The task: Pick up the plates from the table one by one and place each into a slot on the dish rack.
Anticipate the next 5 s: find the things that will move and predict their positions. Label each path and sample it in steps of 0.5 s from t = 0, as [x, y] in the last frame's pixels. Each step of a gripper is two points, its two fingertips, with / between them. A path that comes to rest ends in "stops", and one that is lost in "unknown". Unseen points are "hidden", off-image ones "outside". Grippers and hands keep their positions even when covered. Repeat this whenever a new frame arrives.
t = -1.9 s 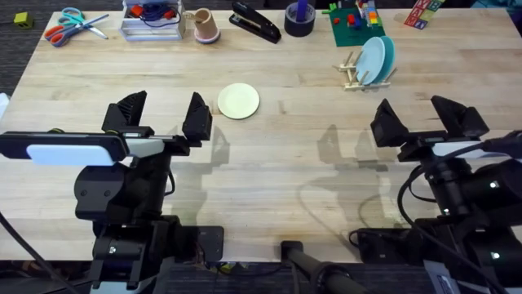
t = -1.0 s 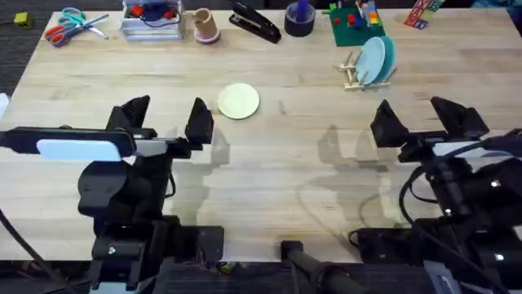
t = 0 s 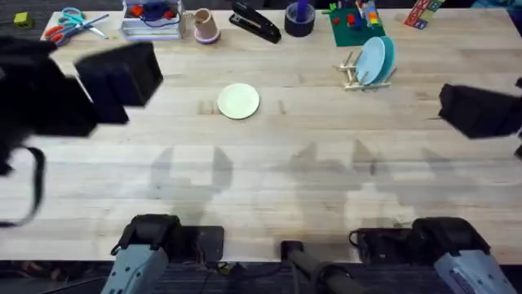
robot's left gripper: [53, 40]/[136, 42] [62, 6]/[141, 6] [101, 16]/[151, 13] [133, 29]/[134, 29] [172, 47]/[172, 47] [206, 76]/[206, 76] [221, 92]/[221, 92] [228, 100]/[228, 100] [233, 98]/[233, 98] stops
robot's right gripper: [452, 86]/outside [449, 56]/[517, 51] [424, 65]/[483, 62] [421, 66]/[478, 63] [421, 66]/[478, 63] [421, 66]/[478, 63] [421, 66]/[478, 63] [421, 66]/[478, 62] [393, 39]/[439, 40] [300, 45]/[335, 46] [262, 75]/[292, 78]

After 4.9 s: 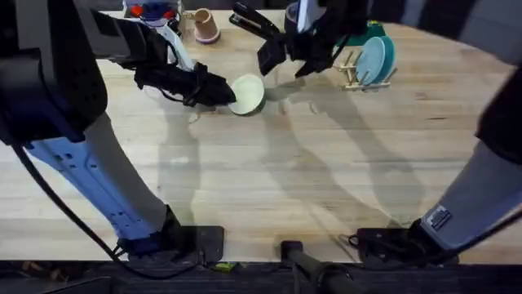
pale yellow plate: [245, 94] [245, 94] [245, 94] [244, 93] [243, 92] [253, 85] [303, 63] [359, 47] [390, 41] [390, 39] [388, 36]
robot's left gripper: [233, 98]/[233, 98] [233, 98]/[233, 98] [233, 98]/[233, 98] [233, 98]/[233, 98] [232, 97]/[232, 97] [224, 78]/[224, 78] [196, 47]/[196, 47] [156, 51]/[156, 51] [124, 54]/[177, 54] stops
robot's right gripper: [266, 72]/[296, 74] [243, 80]/[273, 84] [232, 82]/[261, 86] [240, 85]/[255, 87] [250, 84]/[250, 84] [255, 78]/[255, 78] [303, 44]/[303, 44] [373, 25]/[373, 25] [404, 19]/[404, 19] [397, 20]/[397, 20] [394, 13]/[394, 13]

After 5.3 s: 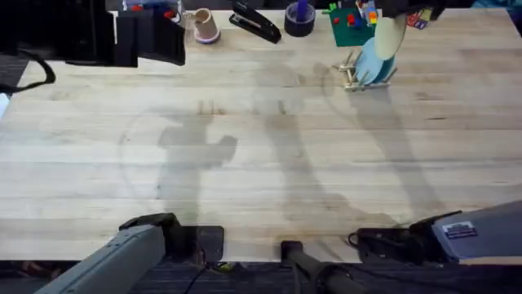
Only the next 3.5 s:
pale yellow plate: [390, 33] [383, 42] [374, 47] [367, 55] [363, 60] [361, 62] stops
robot's right gripper: [399, 12]/[399, 12] [390, 24]/[390, 24] [380, 29]/[380, 29] [372, 40]/[372, 40] [366, 45]/[367, 45] [361, 52]/[367, 50] [358, 52]/[370, 49] [375, 25]/[392, 20]

